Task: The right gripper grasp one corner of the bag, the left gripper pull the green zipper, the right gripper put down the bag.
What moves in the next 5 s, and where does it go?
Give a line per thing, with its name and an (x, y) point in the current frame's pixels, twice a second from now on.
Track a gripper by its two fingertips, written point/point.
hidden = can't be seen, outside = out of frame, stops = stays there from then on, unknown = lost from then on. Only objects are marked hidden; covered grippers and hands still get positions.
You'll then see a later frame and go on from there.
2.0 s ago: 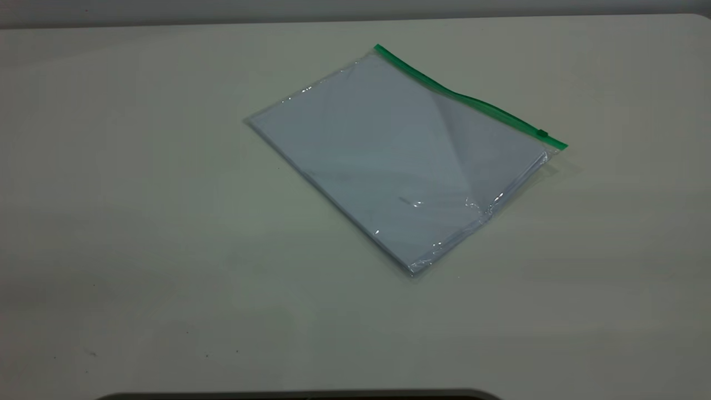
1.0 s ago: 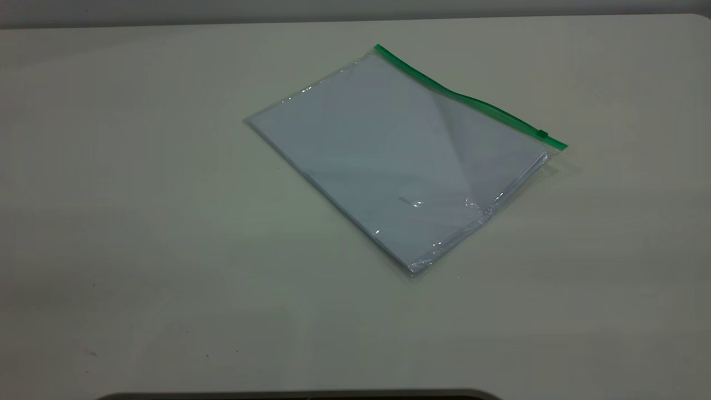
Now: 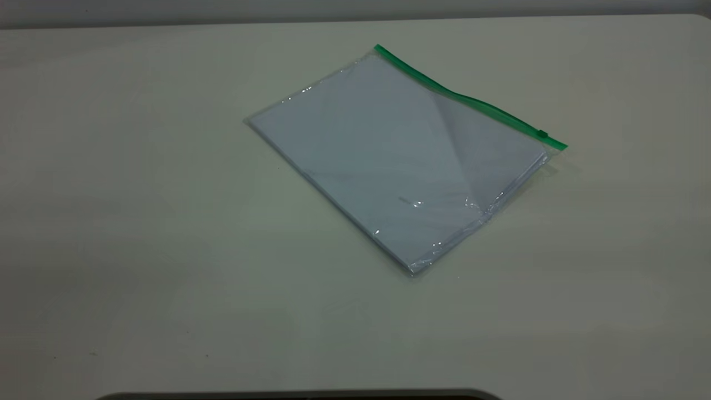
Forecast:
clear document bag with green zipper: (402, 153) (402, 153) (402, 153) (402, 153) (402, 153) (402, 153) (400, 152) (365, 159) (333, 169) (326, 170) (319, 171)
robot's left gripper: outside outside outside outside outside outside outside outside outside/(366, 7) (386, 37)/(404, 52) (424, 62)/(438, 78)
robot's right gripper: outside outside (616, 96)/(661, 111) (529, 143)/(560, 162) (534, 141)/(555, 163) (518, 150)/(537, 169) (515, 151)/(518, 155) (473, 159)/(474, 160) (452, 141)/(453, 142) (436, 134)/(436, 134) (427, 134)/(428, 134)

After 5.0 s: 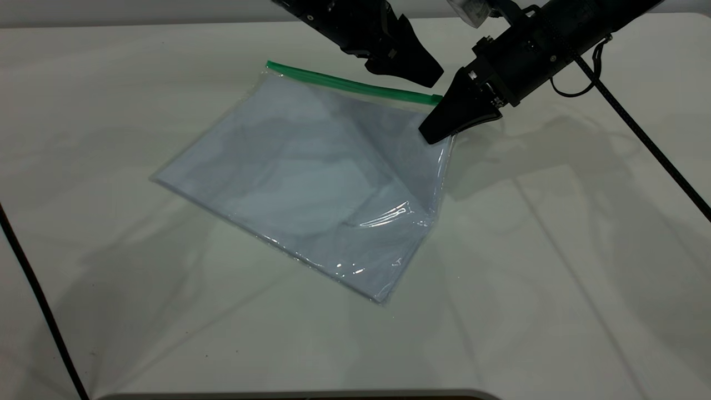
clear document bag with green zipper: (319, 171) (319, 171) (319, 171) (319, 171) (319, 171) (324, 169) (327, 167) (329, 165) (333, 169) stops
robot's left gripper: (425, 63)/(439, 79) (430, 80)/(443, 93) (434, 87)/(444, 97) (438, 90)/(446, 98) (442, 94)/(445, 97) (443, 93)/(445, 95) (422, 84)/(424, 86) (368, 73)/(370, 76) (322, 69)/(324, 72) (278, 60)/(280, 63) (242, 55)/(244, 57)
robot's right gripper: (427, 134)/(428, 134) (427, 134)/(428, 134) (427, 133)/(428, 134) (427, 134)/(428, 134) (427, 134)/(428, 134) (436, 129)/(437, 129) (439, 121)/(440, 122) (439, 117)/(440, 117) (449, 116)/(450, 116) stops

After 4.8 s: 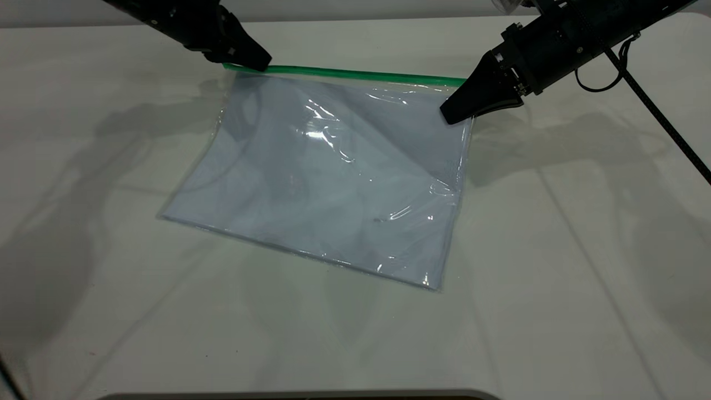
clear document bag with green zipper: (331, 170) (337, 174) (342, 179) stops
robot's left gripper: (259, 58)/(261, 60) (231, 53)/(233, 55) (226, 46)/(233, 52) outside outside outside outside outside outside outside outside
robot's right gripper: (450, 116)/(451, 116) (451, 117)/(452, 117) (454, 120)/(457, 121) (496, 86)/(518, 78) outside outside outside outside outside outside outside

